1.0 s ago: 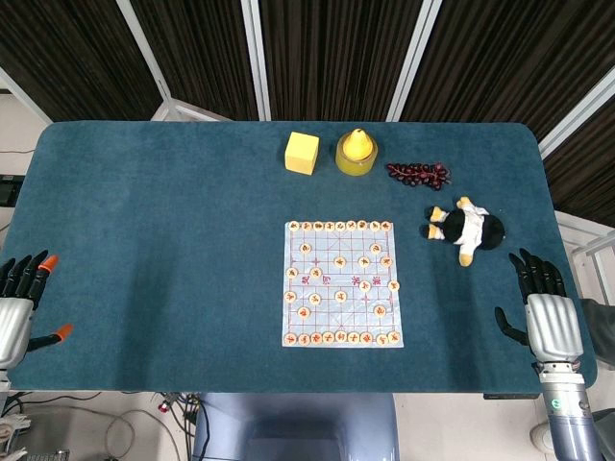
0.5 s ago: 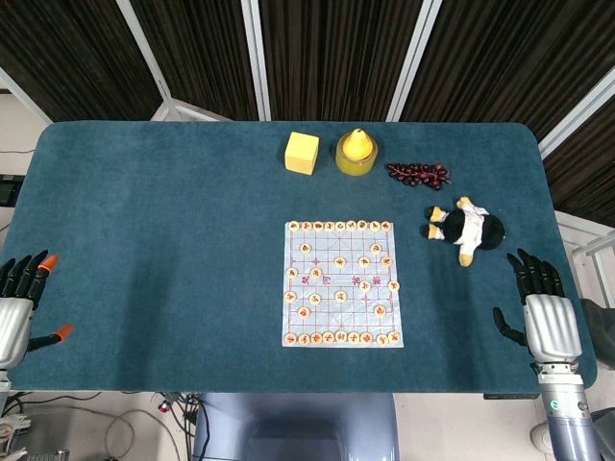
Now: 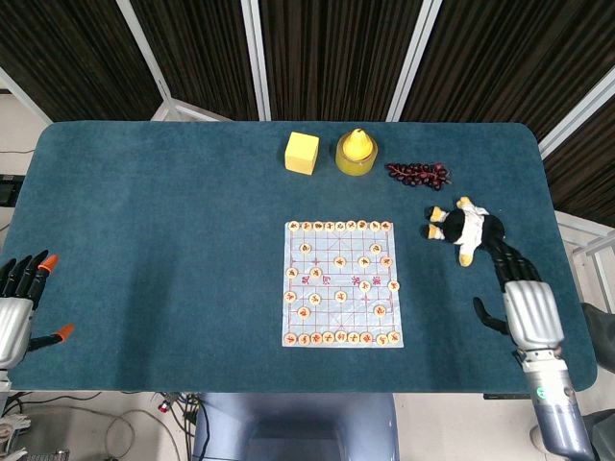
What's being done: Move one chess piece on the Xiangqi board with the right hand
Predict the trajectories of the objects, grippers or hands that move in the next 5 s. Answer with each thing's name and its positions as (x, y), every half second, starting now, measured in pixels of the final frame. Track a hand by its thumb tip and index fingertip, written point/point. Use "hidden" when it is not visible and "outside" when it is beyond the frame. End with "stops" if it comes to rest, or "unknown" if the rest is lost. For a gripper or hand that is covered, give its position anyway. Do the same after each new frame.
round Xiangqi piece with red character: (341, 297) (341, 297) (341, 297) (341, 297) (341, 297) (341, 297) (341, 297) (340, 298) (339, 292) (341, 283) (341, 285)
right robot hand: (476, 299)/(483, 241) (421, 274)/(417, 224) (370, 291)/(361, 258) (350, 302)/(342, 277) (346, 304)/(342, 289) (343, 304)/(340, 287) (341, 305)/(339, 289) (340, 305)/(338, 290) (339, 299)/(338, 285) (340, 291)/(339, 276) (340, 292)/(340, 278)

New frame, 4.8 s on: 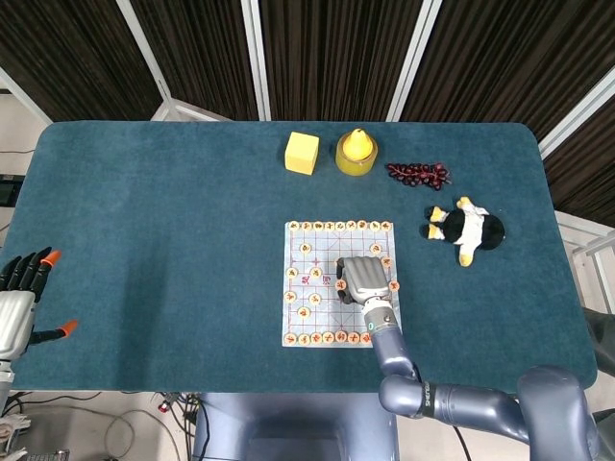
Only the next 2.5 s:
right robot hand: (340, 292)/(339, 278) (341, 293)/(341, 278) (342, 293)/(341, 276) (342, 292)/(339, 266) (355, 284)/(350, 241) (456, 298)/(460, 242)

